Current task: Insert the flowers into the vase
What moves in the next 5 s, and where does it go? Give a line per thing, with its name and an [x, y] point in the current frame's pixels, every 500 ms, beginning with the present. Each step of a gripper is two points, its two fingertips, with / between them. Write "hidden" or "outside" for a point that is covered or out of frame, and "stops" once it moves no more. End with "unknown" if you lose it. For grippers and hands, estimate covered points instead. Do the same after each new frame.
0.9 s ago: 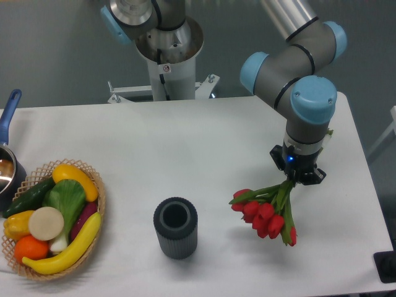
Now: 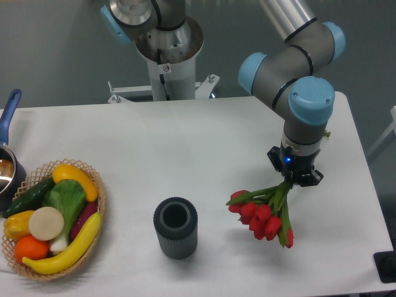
red tulip bouquet: [272, 205] [255, 219] [239, 229] [233, 225] [232, 209] [219, 196] [202, 185] [188, 177] [168, 175] [164, 176] [163, 183]
gripper: [290, 184]/[287, 183] [279, 203]/[277, 202] [254, 217]/[251, 216] [239, 223]/[236, 221] [234, 220]/[230, 218] [221, 215]/[218, 212] [200, 210]/[197, 207] [184, 205]/[181, 201] [162, 203]/[159, 198] [160, 203]/[157, 198] [161, 207]/[157, 203]

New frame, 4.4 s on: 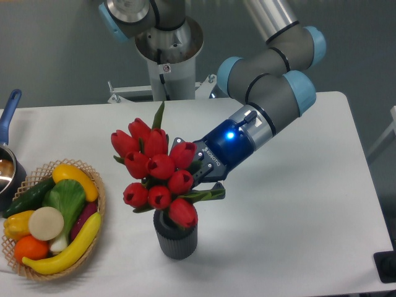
red tulip bouquet: [164, 176] [163, 182] [162, 189] [161, 194] [161, 194] [161, 193] [163, 198] [166, 204] [165, 204] stops
gripper: [160, 203]/[157, 198] [160, 207]/[157, 202] [163, 215]/[160, 210] [162, 215]/[159, 211] [162, 215]/[158, 209] [165, 214]/[159, 206] [171, 218]/[162, 205] [177, 219]/[164, 204] [191, 222]/[166, 191] [206, 218]/[178, 189] [222, 213]/[193, 185]

